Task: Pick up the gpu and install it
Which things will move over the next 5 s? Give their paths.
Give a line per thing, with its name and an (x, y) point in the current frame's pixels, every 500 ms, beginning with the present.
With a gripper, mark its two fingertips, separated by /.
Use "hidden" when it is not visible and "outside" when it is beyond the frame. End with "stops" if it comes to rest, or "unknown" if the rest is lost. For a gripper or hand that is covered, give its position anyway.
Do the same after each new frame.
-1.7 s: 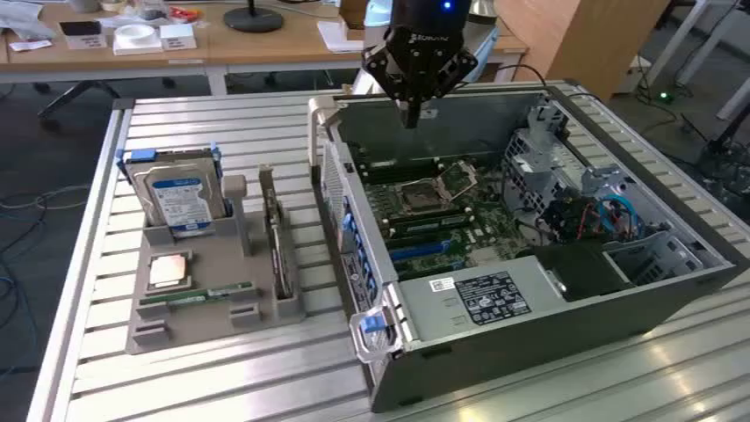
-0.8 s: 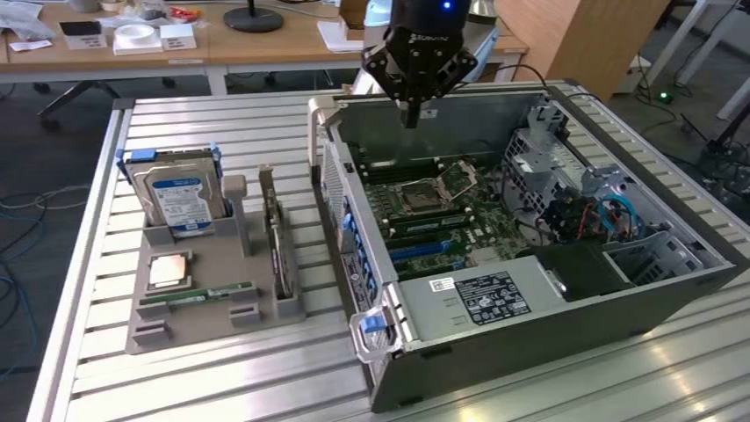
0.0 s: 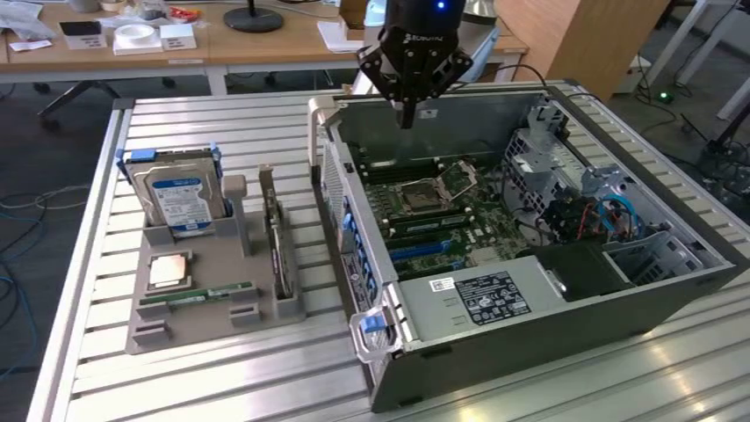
gripper: (403, 124)/(402, 124) (398, 124)/(397, 124) (393, 125)/(393, 125) (388, 125)/(388, 125) (383, 126)/(383, 126) (377, 127)/(377, 127) (371, 127)/(371, 127) (365, 128)/(365, 128) (360, 129)/(359, 129) (353, 130)/(353, 130) (346, 130)/(345, 130)

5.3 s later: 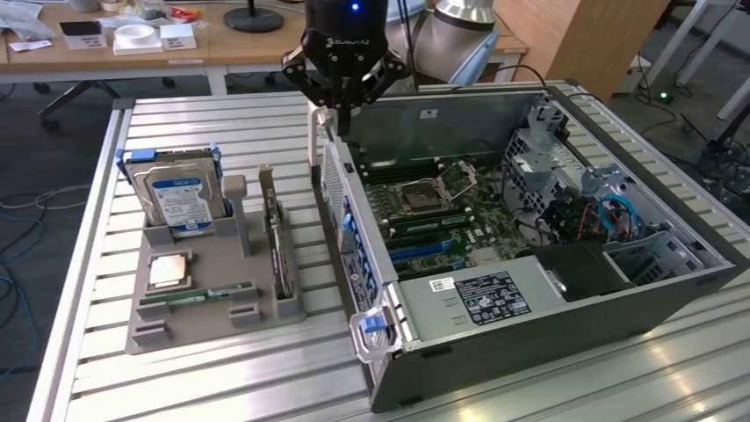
gripper: (341, 131)/(341, 131) (334, 132)/(334, 132) (327, 133)/(326, 133) (320, 134)/(319, 134) (312, 135)/(311, 135) (305, 135)/(305, 135) (300, 136)/(299, 136) (294, 137)/(294, 137) stops

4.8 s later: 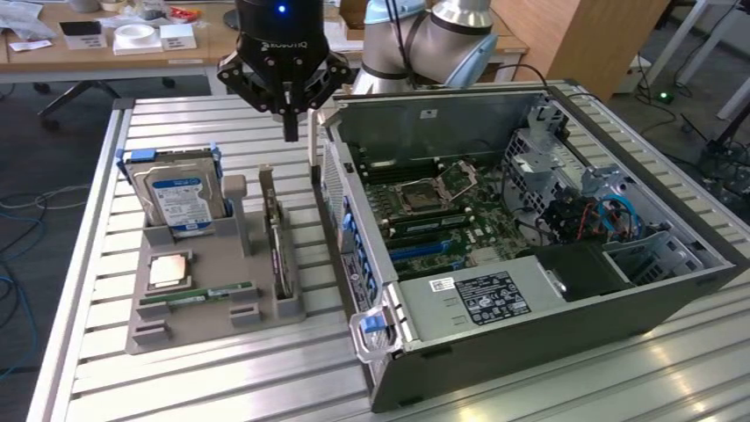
gripper: (291, 137)/(290, 137) (290, 137)/(290, 137) (287, 137)/(287, 137) (282, 138)/(281, 138) (277, 139)/(276, 139) (272, 139)/(272, 139) stops

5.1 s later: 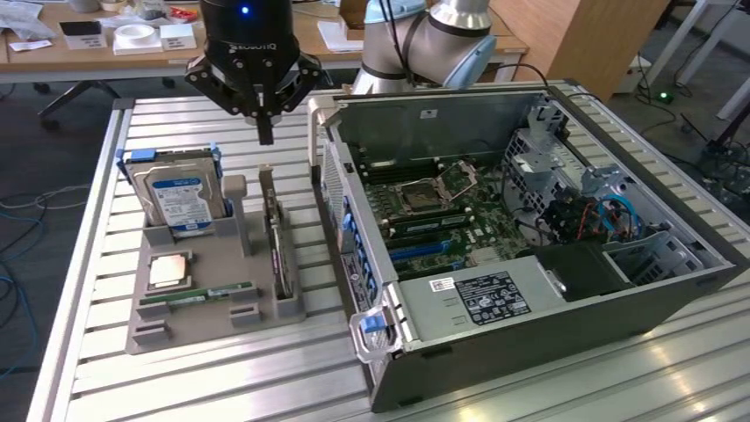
gripper: (266, 140)/(265, 140) (263, 141)/(263, 141) (262, 141)/(261, 141) (262, 145)/(261, 145) (262, 150)/(262, 150) (262, 156)/(262, 156) (263, 162)/(262, 162) (263, 165)/(262, 165) (258, 166)/(257, 166) stops

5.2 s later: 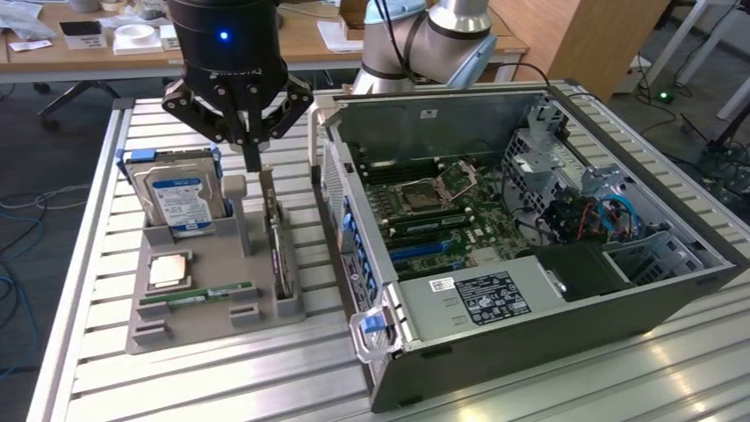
gripper: (254, 167)/(254, 167) (254, 167)/(254, 167) (254, 167)/(254, 167) (261, 167)/(247, 168) (269, 165)/(238, 168) (269, 166)/(238, 168) (270, 170)/(238, 172) (270, 174)/(239, 177) (270, 175)/(239, 177) (271, 178)/(240, 181) (271, 183)/(241, 185)

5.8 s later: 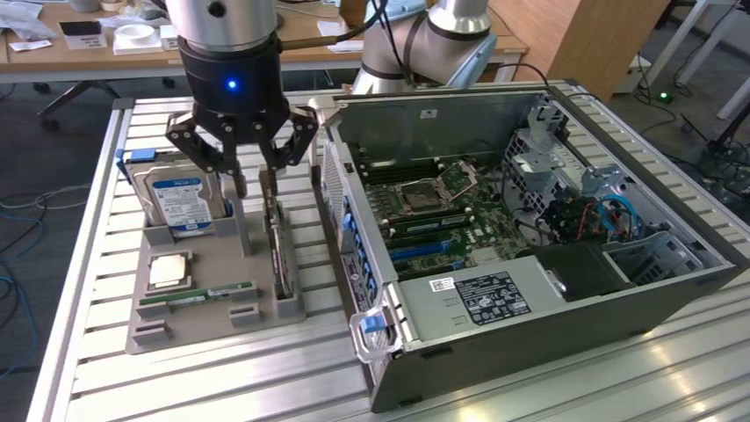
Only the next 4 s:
gripper: (272, 190)/(242, 192) (272, 193)/(243, 196) (273, 197)/(244, 199) (273, 200)/(244, 202) (274, 205)/(245, 207) (274, 210)/(246, 212) (275, 214)/(247, 216) stops

